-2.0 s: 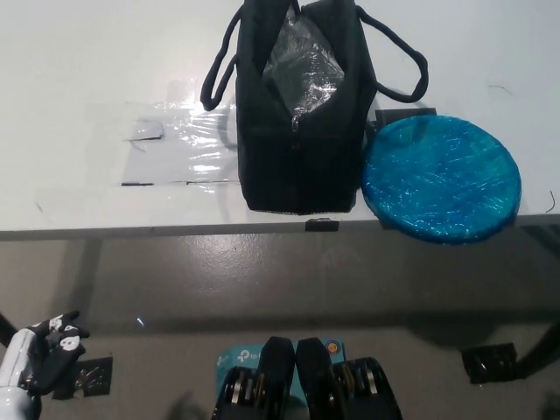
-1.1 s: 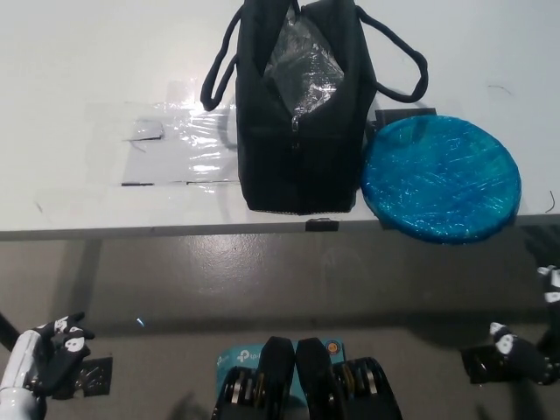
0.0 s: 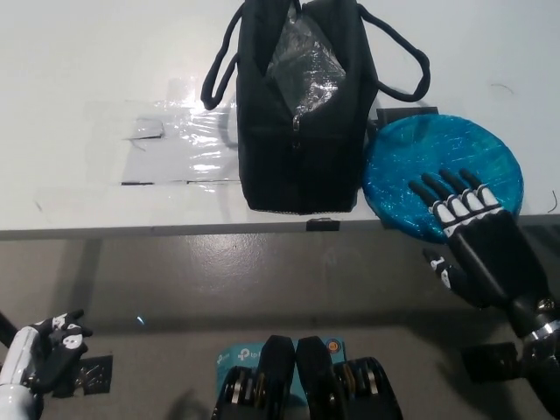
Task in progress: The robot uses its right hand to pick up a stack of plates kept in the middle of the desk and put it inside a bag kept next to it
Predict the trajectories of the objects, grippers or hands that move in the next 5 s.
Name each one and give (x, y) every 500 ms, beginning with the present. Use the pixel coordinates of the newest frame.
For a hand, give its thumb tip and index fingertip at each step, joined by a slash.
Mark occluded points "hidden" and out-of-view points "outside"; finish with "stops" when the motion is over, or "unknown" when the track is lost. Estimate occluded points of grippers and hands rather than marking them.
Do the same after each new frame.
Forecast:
blue wrapped stack of plates: (442, 178) (442, 178) (455, 163) (453, 165) (453, 165) (453, 165) (453, 165) (456, 162) (455, 158) (450, 153) (450, 148)
left robot hand: (92, 333)/(83, 312) (93, 331)/(86, 310) (94, 331)/(84, 310) (94, 332)/(84, 310) (94, 337)/(84, 314) (97, 337)/(88, 314) (99, 338)/(90, 314) (100, 338)/(93, 316) (103, 338)/(94, 315) (103, 339)/(97, 317) (104, 339)/(99, 319)
right robot hand: (424, 251)/(410, 184) (396, 288)/(386, 221) (427, 249)/(423, 185) (391, 241)/(382, 179) (440, 230)/(427, 150) (466, 223)/(459, 143) (452, 235)/(444, 162) (489, 222)/(481, 160) (488, 221)/(476, 179) (480, 212)/(467, 176) (477, 202)/(467, 167)

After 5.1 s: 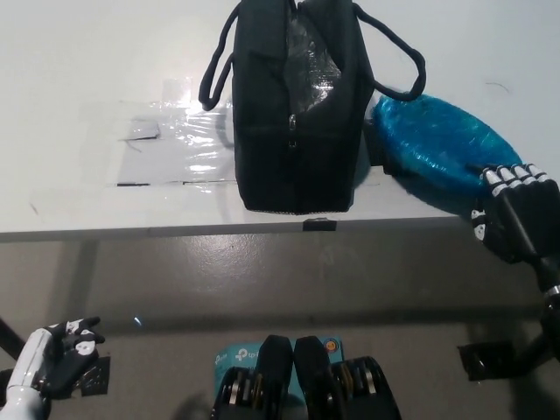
blue wrapped stack of plates: (450, 147) (470, 125) (510, 115) (512, 119) (478, 58) (450, 5) hidden hidden hidden hidden (369, 14)
black zippered bag: (304, 103) (304, 103) (304, 103) (304, 103) (288, 100) (283, 99) (295, 101) (303, 103) (304, 103) (304, 103) (309, 103)
left robot hand: (104, 339)/(100, 319) (106, 343)/(101, 323) (107, 349)/(101, 330) (107, 355)/(102, 336) (103, 360)/(99, 341) (100, 362)/(95, 342) (100, 365)/(95, 347) (101, 369)/(95, 356) (101, 374)/(99, 359) (97, 379)/(100, 366) (95, 382)/(96, 367)
right robot hand: (477, 200)/(467, 166) (501, 175)/(503, 144) (539, 166)/(550, 143) (554, 155)/(558, 135) (551, 73)/(553, 83) (539, 3)/(540, 38) outside outside outside outside outside

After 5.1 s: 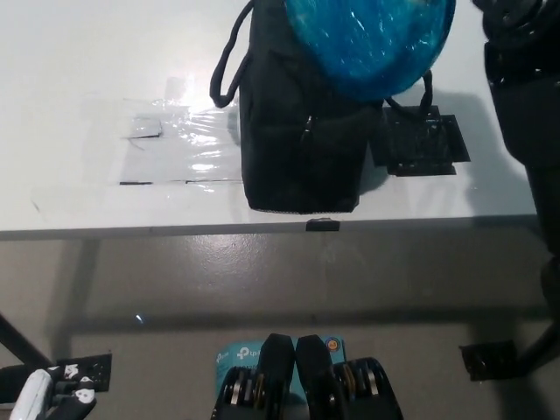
blue wrapped stack of plates: (369, 14) (381, 35) (354, 41) (350, 54) (354, 68) (341, 59) (304, 50) (314, 58) (317, 60) (321, 63) (344, 78)
black zippered bag: (311, 103) (323, 103) (316, 103) (315, 104) (315, 105) (307, 103) (291, 101) (297, 101) (299, 101) (303, 102) (318, 107)
left robot hand: (95, 383)/(95, 367) (98, 383)/(97, 367) (104, 395)/(97, 367) (110, 401)/(97, 368) (115, 404)/(96, 369) (127, 408)/(121, 383) (131, 407)/(127, 383) (132, 408)/(127, 384) (130, 413)/(124, 388) (129, 418)/(123, 395) (127, 418)/(124, 399)
right robot hand: outside (412, 10)/(431, 0) (375, 2)/(403, 0) (354, 1)/(388, 4) (339, 2)/(379, 9) (353, 3)/(382, 9) (320, 0)/(348, 7) (305, 24)/(334, 22) (313, 13)/(338, 22) (339, 22)/(358, 23) (381, 70)/(396, 40)

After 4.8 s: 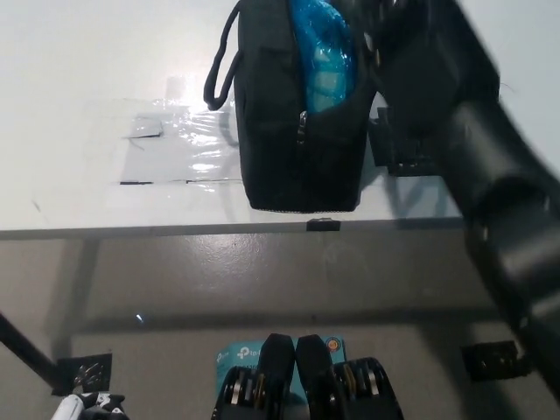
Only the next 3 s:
blue wrapped stack of plates: (323, 64) (374, 99) (280, 73) (327, 69) stops
black zippered bag: (305, 102) (336, 113) (283, 103) (307, 105) stops
left robot hand: (128, 418)/(124, 398) (126, 418)/(123, 400) (123, 418)/(123, 405) (116, 418)/(116, 406) (107, 418)/(103, 402) (103, 413)/(87, 392) (94, 412)/(80, 389)
right robot hand: (364, 37)/(379, 22) (408, 120)/(421, 66) (522, 377)/(558, 341) (533, 381)/(558, 352) (535, 413)/(558, 383) (543, 388)/(558, 360) (546, 386)/(558, 359)

